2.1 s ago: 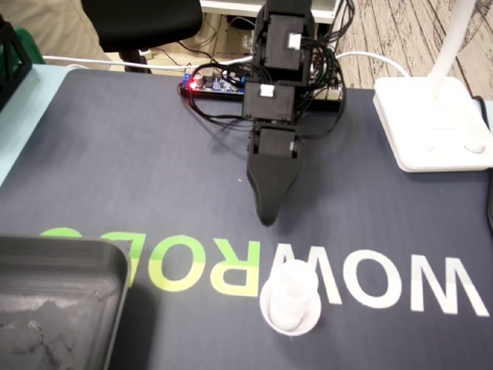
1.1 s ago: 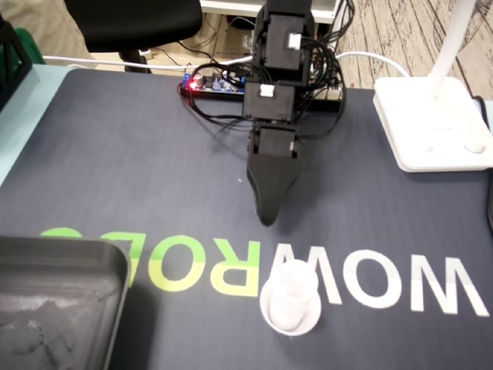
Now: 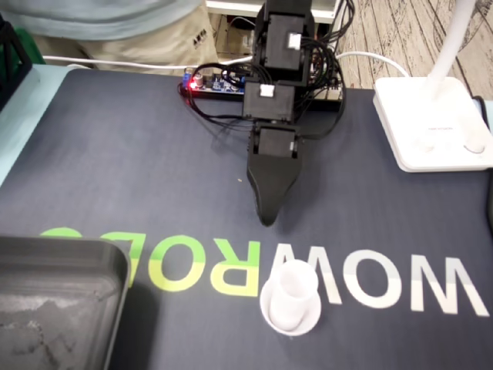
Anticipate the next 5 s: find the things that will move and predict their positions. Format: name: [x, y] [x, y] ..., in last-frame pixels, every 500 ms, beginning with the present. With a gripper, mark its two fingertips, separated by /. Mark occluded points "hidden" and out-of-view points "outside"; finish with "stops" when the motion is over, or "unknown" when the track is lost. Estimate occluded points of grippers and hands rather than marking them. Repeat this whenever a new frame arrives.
black robot gripper: [266, 223]/[267, 224] [266, 223]/[267, 224] [266, 223]/[267, 224] [266, 223]/[267, 224] [266, 223]/[267, 224] [267, 225]/[273, 227] [254, 223]/[284, 224] [241, 224]/[316, 223] [251, 260]/[330, 263] [256, 281]/[333, 283] [258, 300]/[335, 301]

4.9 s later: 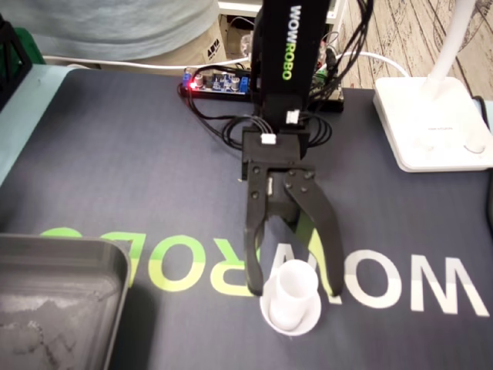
tall narrow white cup: [293, 294] [293, 294] [293, 294] [293, 294] [292, 294] [293, 293] [297, 289] [241, 281] [97, 265] hidden hidden
black robot gripper: [257, 294]/[335, 295] [260, 322]/[335, 322] [273, 329]/[346, 327] [268, 331]/[336, 330] [270, 331]/[322, 333] [276, 331]/[314, 333] [281, 328]/[318, 330] [214, 320]/[244, 325] [39, 306]/[52, 316] outside outside

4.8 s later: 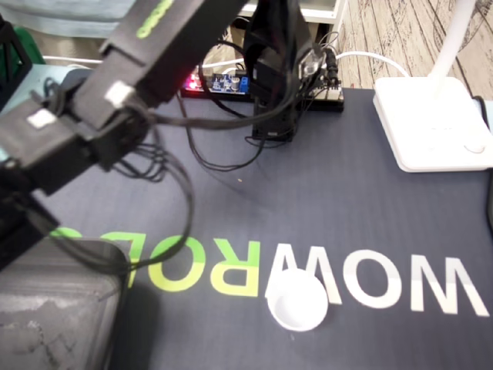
tall narrow white cup: hidden hidden hidden hidden hidden [62, 308] [213, 246] [308, 230] [317, 276] [319, 288] [314, 296]
black robot gripper: outside outside outside outside outside outside outside [290, 286]/[336, 288] [298, 333]/[337, 335] [301, 342]/[337, 343] [296, 345]/[331, 345]

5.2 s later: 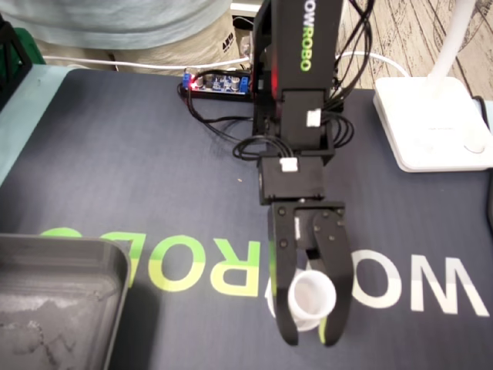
tall narrow white cup: [311, 297] [305, 292] stops
black robot gripper: [293, 344]/[327, 345] [292, 328]/[355, 328] [280, 277]/[345, 274] [267, 236]/[311, 228] [267, 229]/[286, 227] [266, 224]/[271, 226] [263, 222]/[269, 224] stops

